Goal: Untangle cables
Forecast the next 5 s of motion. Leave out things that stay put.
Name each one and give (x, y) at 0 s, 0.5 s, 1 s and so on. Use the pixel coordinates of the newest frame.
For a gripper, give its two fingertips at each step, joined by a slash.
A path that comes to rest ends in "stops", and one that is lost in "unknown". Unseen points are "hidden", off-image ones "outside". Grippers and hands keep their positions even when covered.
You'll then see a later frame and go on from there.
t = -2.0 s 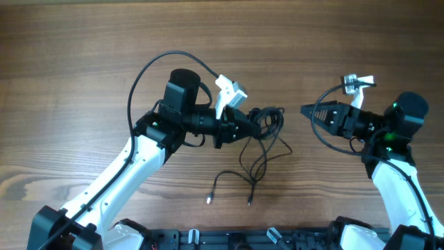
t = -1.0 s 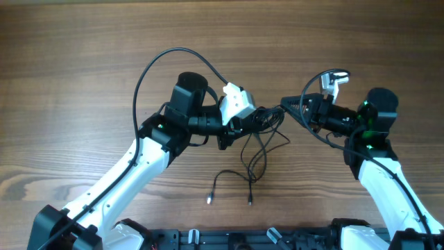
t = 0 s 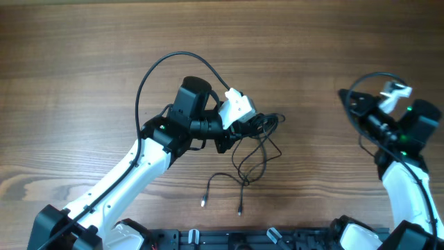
black USB cable: (259, 141) (259, 140) (258, 141) (257, 139) (256, 141) (257, 139) (259, 135) (262, 134) (264, 136) (265, 133) (259, 124)
long coiled black cable: (254, 148) (254, 147) (253, 148) (253, 146) (251, 148) (252, 147) (254, 142) (257, 141) (259, 143) (260, 140) (255, 132)
robot's left gripper: (256, 130)/(257, 130) (257, 128)/(257, 128) (257, 128)/(257, 128) (257, 128)/(257, 128) (254, 135)/(254, 135) (257, 130)/(257, 130) (258, 126)/(258, 127) (259, 122)/(259, 122) (263, 128)/(263, 128) (262, 126)/(262, 126) (255, 111)/(255, 112)
robot's right gripper: (343, 91)/(343, 91) (297, 112)/(299, 119) (274, 112)/(275, 117) (275, 115)/(276, 115) (351, 95)/(351, 95) (314, 115)/(317, 125) (279, 122)/(286, 132) (278, 102)/(290, 112) (280, 95)/(294, 105) (313, 98)/(320, 102) (291, 101)/(300, 95)

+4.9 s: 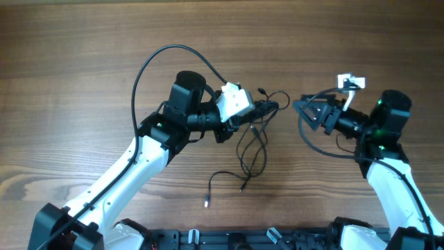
black USB cable: (259, 126) (260, 115) (259, 116) (262, 121) (272, 129) (268, 118) (265, 124) (266, 129) (263, 127) (259, 122) (257, 117)
long coiled black cable: (255, 135) (256, 122) (255, 123) (258, 128) (267, 137) (268, 129) (269, 133) (269, 138) (268, 137) (264, 132) (263, 129)
robot's left gripper: (255, 115)/(255, 115) (257, 102)/(257, 102) (257, 102)/(257, 103) (262, 124)/(262, 124) (271, 142)/(271, 143) (270, 113)/(270, 113) (259, 115)/(259, 115) (260, 125)/(260, 125) (258, 116)/(258, 116) (253, 107)/(253, 108) (249, 103)/(250, 103)
robot's right gripper: (293, 103)/(301, 96) (299, 81)/(315, 77) (283, 86)/(306, 81) (290, 73)/(318, 75) (380, 70)/(401, 91) (335, 69)/(353, 74) (290, 99)/(297, 80) (279, 113)/(282, 98) (280, 114)/(282, 98) (278, 105)/(290, 93) (278, 104)/(291, 91)

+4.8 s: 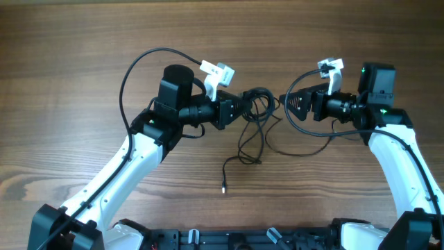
robot's left gripper: (250, 104)/(250, 104) (259, 113)/(259, 113) (249, 104)/(267, 118) (248, 104)/(270, 109) (248, 98)/(261, 101) (251, 97)/(252, 97) (244, 93)/(245, 93) (250, 101)/(250, 101) (252, 105)/(253, 105) (248, 108)/(248, 108) (251, 104)/(252, 104)
robot's right gripper: (280, 98)/(297, 92) (270, 109)/(277, 95) (276, 96)/(277, 96) (278, 96)/(278, 96) (274, 99)/(274, 99) (272, 98)/(281, 99) (269, 98)/(283, 93) (258, 98)/(269, 85) (266, 98)/(266, 97) (264, 111)/(264, 110) (268, 98)/(270, 92)

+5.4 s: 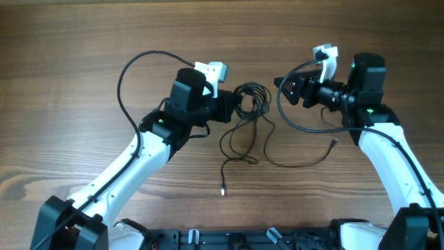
black USB cable: (248, 115) (243, 105) (245, 102) (246, 102) (248, 102) (254, 106) (259, 110) (261, 113) (259, 115) (261, 119) (264, 120)
long coiled black cable: (257, 130) (253, 119) (254, 117) (254, 117) (255, 119) (256, 123) (259, 125) (262, 126) (262, 127) (263, 130) (267, 130)
robot's left gripper: (240, 98)/(240, 98) (235, 86)/(235, 86) (237, 81)/(237, 81) (236, 83)/(236, 83) (242, 82)/(243, 82) (251, 88)/(251, 88) (258, 89)/(259, 89) (271, 106)/(271, 106) (254, 96)/(254, 96) (268, 115)/(268, 116) (256, 99)/(267, 116)
robot's right gripper: (276, 81)/(291, 76) (261, 109)/(271, 99) (265, 108)/(265, 108) (258, 112)/(266, 102) (263, 110)/(263, 110) (263, 104)/(263, 104) (267, 104)/(267, 104) (267, 92)/(272, 93) (278, 98)/(295, 97) (275, 104)/(283, 97) (281, 101)/(281, 100)

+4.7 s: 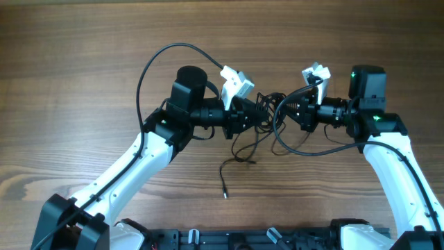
black USB cable: (263, 122) (264, 119) (264, 120) (264, 121) (265, 118) (264, 113) (254, 112) (235, 116) (215, 114) (144, 91) (81, 75)
long coiled black cable: (265, 131) (268, 129) (268, 130) (268, 132) (271, 128) (275, 123) (279, 119) (288, 117) (319, 118) (315, 120) (312, 120)
robot's left gripper: (267, 113)/(269, 117) (248, 91)/(259, 101) (250, 89)/(259, 93) (251, 92)/(261, 96) (251, 107)/(252, 108) (237, 125)/(237, 125) (178, 129)/(178, 129) (149, 136)/(149, 136) (119, 135)/(119, 135) (55, 114)/(55, 114) outside
robot's right gripper: (277, 103)/(277, 103) (282, 100)/(282, 100) (282, 102)/(282, 102) (280, 103)/(280, 103) (280, 104)/(280, 103) (290, 93)/(291, 93) (298, 91)/(299, 91) (333, 88)/(334, 88) (397, 108)/(397, 108) (390, 113)/(390, 113) (378, 112)/(379, 112)

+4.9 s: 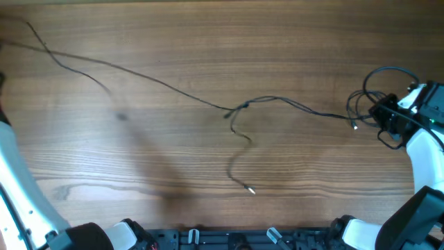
black USB cable: (87, 73) (56, 83) (32, 77) (34, 65) (54, 76) (57, 76) (58, 76) (58, 75) (49, 68) (41, 64) (36, 66)
long coiled black cable: (313, 121) (307, 115) (299, 112) (289, 113) (283, 114) stops
robot's left gripper: outside outside outside outside (3, 82)/(8, 75) outside (66, 63)/(66, 62) (81, 89)/(81, 89) (56, 84)/(56, 84) (29, 66)/(29, 66) (48, 45)/(48, 45)
robot's right gripper: (375, 108)/(375, 109) (393, 122)/(394, 122) (361, 113)/(362, 113) (340, 110)/(341, 111) (329, 114)/(329, 114) (328, 116)/(328, 116) (328, 115)/(329, 115) (329, 112)/(329, 112) stops

